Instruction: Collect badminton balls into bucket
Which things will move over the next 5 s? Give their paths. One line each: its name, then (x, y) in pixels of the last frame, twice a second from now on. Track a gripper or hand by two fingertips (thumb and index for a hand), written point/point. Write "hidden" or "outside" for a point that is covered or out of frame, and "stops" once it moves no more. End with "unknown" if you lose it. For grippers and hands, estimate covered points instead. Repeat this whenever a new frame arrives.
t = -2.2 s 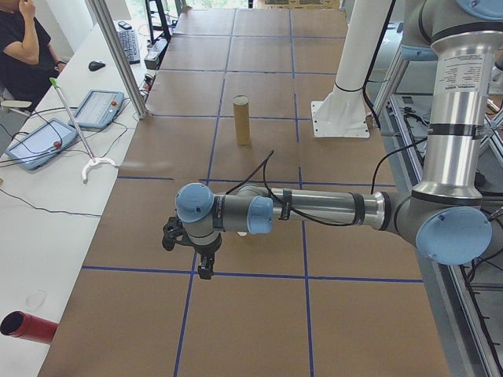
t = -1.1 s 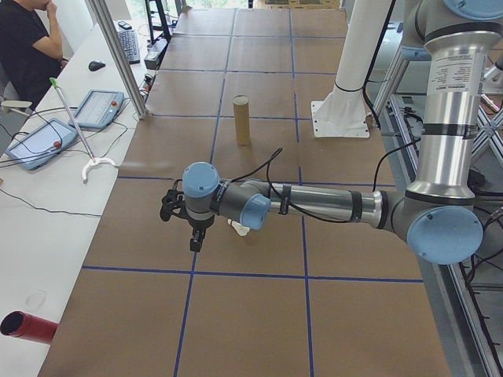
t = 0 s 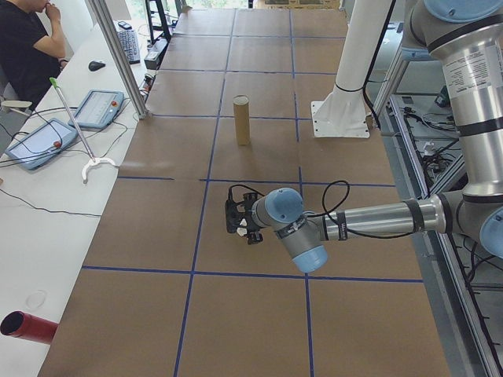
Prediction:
white shuttlecock: (238, 227) (238, 227) (238, 227) (238, 227) (238, 227) (238, 227) (243, 213) (249, 195) (248, 165) (244, 128) (247, 97)
black robot gripper: (251, 243)/(256, 236) (255, 237)/(252, 229) (258, 232)/(248, 223) (253, 233)/(243, 224) (249, 234)/(239, 225) (245, 232)/(239, 226) (248, 217)/(243, 213) (254, 199)/(249, 195) (252, 166)/(248, 162) (247, 126)/(244, 122) (248, 94)/(248, 91)
human hand on the left: (46, 8)/(47, 3) (45, 9)/(47, 4) (45, 10)/(46, 5) (40, 8)/(41, 2) (38, 10)/(39, 6) (52, 46)/(57, 52) (53, 65)/(60, 71) (50, 79)/(57, 82) (49, 85)/(56, 86) stops
human hand on the right: (61, 64)/(63, 68) (61, 64)/(63, 68) (60, 64)/(63, 68) (59, 64)/(62, 69) (58, 63)/(60, 69) (57, 61)/(60, 68) (57, 65)/(59, 72) (57, 71)/(58, 77) stops

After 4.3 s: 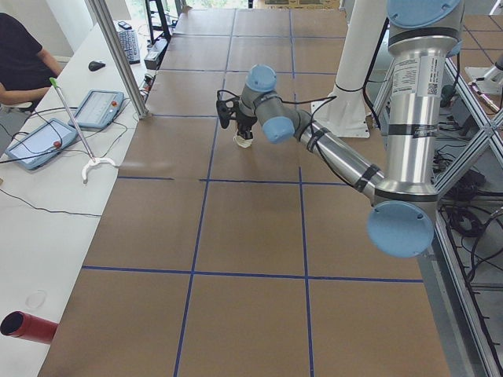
white shuttlecock: (243, 141) (246, 110) (249, 79) (246, 76) (240, 82) (237, 87) (239, 93) (240, 98) stops
black robot gripper: (247, 139)/(243, 136) (248, 108)/(246, 104) (249, 77)/(250, 73) (245, 75)/(247, 70) (240, 81)/(242, 76) (237, 85)/(239, 81) (238, 88)/(241, 83) (239, 90)/(244, 84) (233, 91)/(241, 84) (224, 98)/(236, 89) (209, 134)/(224, 122)

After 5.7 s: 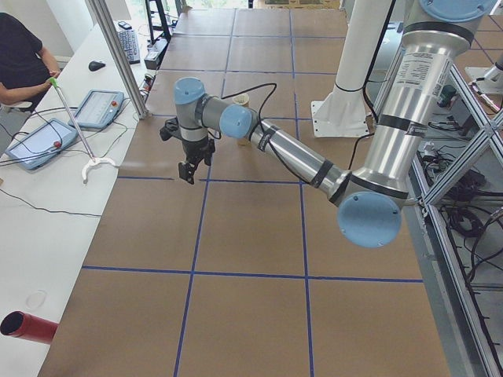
black robot gripper: (189, 183)/(208, 165) (201, 244)/(210, 233) (209, 277)/(213, 268) (211, 284)/(214, 276) (210, 283)/(213, 275) (209, 282)/(212, 274) (208, 282)/(212, 274) (209, 283)/(213, 276) stops
human hand on the right: (50, 73)/(53, 78) (49, 72)/(53, 77) (50, 74)/(53, 78) (51, 75)/(54, 79) (49, 75)/(52, 79) (44, 73)/(48, 78) (42, 72)/(45, 78) (43, 74)/(44, 80) (44, 75)/(43, 82) (46, 76)/(46, 82) (50, 76)/(53, 81)

